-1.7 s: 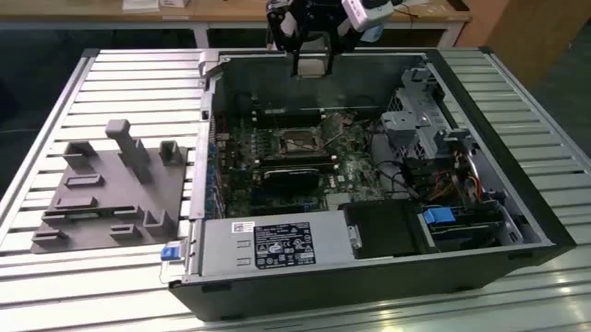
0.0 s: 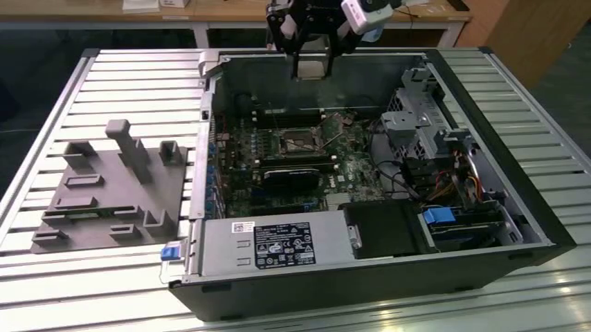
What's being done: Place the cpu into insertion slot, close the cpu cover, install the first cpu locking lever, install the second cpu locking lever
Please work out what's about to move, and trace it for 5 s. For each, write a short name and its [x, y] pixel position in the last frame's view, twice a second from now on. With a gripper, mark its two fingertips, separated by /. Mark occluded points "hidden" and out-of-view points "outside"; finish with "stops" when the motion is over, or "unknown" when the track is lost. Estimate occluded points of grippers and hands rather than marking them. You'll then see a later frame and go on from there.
silver CPU chip: [311, 69] [311, 74] [311, 78] [311, 82] [311, 86] [311, 89] [311, 90] [311, 92] [311, 94] stops
gripper: [326, 73]/[298, 72] [325, 77]/[298, 77] [325, 81]/[298, 81] [325, 85]/[298, 84] [325, 89]/[298, 87] [326, 92]/[299, 89] [326, 95]/[300, 90] [326, 98]/[301, 91] [326, 100]/[302, 92] [326, 102]/[303, 93] [326, 105]/[304, 94]

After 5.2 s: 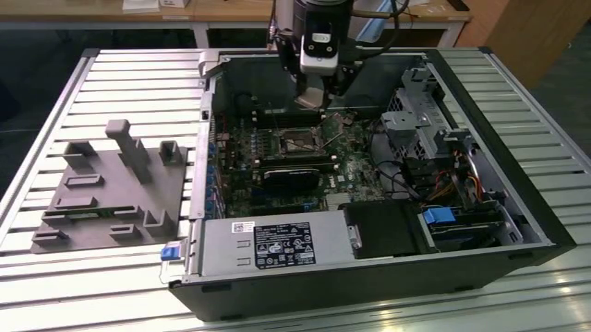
silver CPU chip: [311, 99] [312, 101] [312, 102] [312, 104] [312, 107] [312, 109] [312, 112] [313, 114] [313, 116] stops
gripper: [326, 106]/[304, 95] [326, 108]/[305, 96] [326, 110]/[307, 97] [325, 112]/[308, 98] [324, 115]/[309, 100] [323, 118]/[310, 102] [322, 121]/[311, 104] [321, 124]/[312, 107] [320, 126]/[313, 109] [319, 128]/[313, 111] [315, 130]/[311, 112]

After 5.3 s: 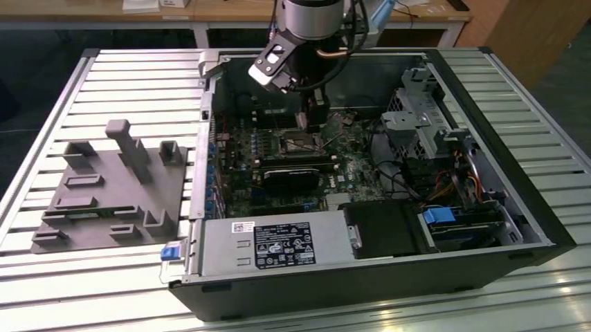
silver CPU chip: [310, 121] [308, 122] [306, 124] [305, 126] [304, 127] [304, 129] [303, 131] [302, 133] stops
gripper: [314, 131]/[309, 114] [309, 133]/[305, 116] [308, 134]/[304, 117] [308, 137]/[304, 119] [307, 137]/[303, 120] [306, 138]/[302, 121] [306, 140]/[302, 123] [305, 143]/[301, 126] [305, 145]/[301, 129] stops

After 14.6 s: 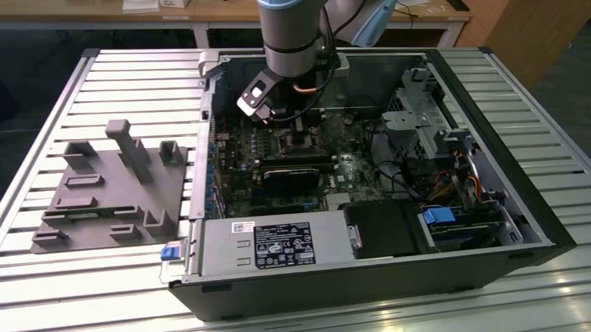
gripper: [300, 145]/[298, 133] [299, 141]/[299, 138] [299, 139]/[299, 139] [299, 140]/[299, 139] [299, 140]/[299, 140] [301, 140]/[301, 140] [302, 140]/[302, 140] [302, 138]/[302, 138] [302, 136]/[302, 135] [302, 132]/[302, 132] [303, 128]/[303, 128]

